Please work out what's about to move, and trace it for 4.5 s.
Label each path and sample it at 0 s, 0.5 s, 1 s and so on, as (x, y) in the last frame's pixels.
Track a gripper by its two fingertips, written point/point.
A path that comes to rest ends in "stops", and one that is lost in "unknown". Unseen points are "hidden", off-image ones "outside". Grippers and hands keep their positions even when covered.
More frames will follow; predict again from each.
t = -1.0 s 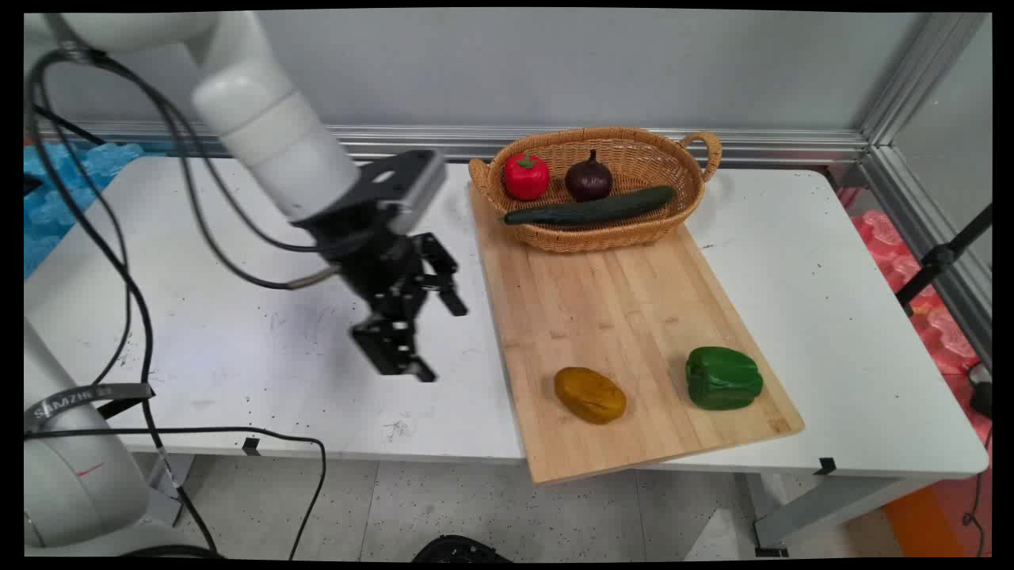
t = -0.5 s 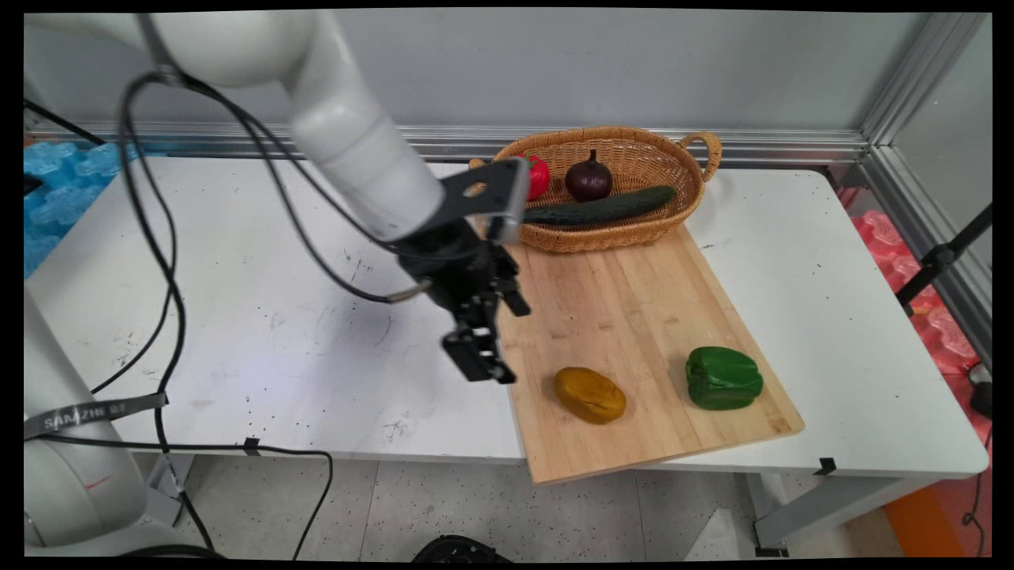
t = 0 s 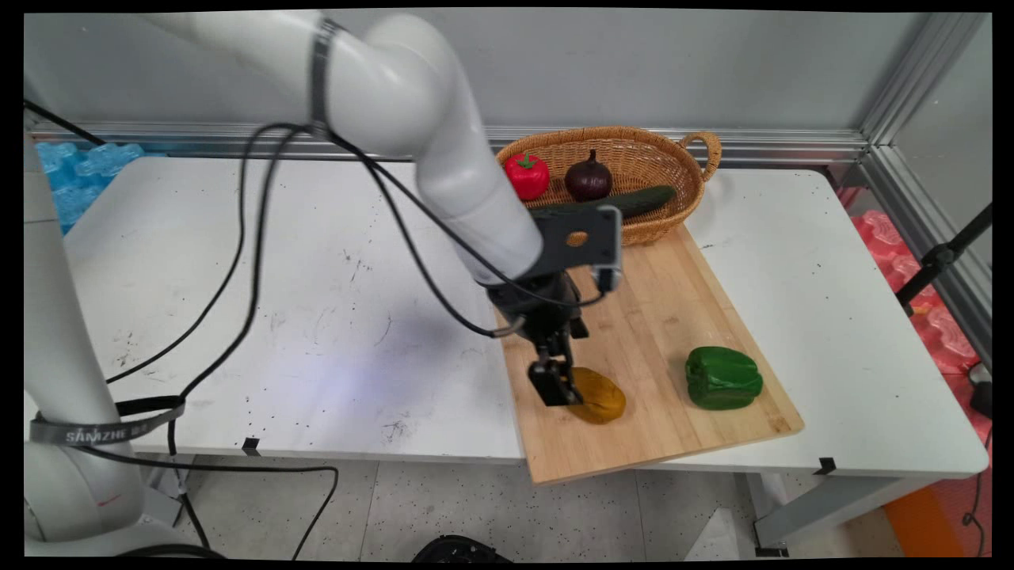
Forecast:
yellow-brown potato: (589, 394) (591, 392) (595, 380) (596, 342) (597, 265) (598, 188) (603, 137) (612, 110) (621, 121) (623, 145)
robot gripper: (575, 402)/(581, 336) (588, 415)/(595, 358) (593, 403)/(596, 365) (597, 363)/(598, 326) (604, 282)/(598, 249) (611, 202)/(599, 172) (621, 148)/(601, 123) (632, 116)/(605, 97) (642, 126)/(612, 109) (639, 153)/(616, 134)

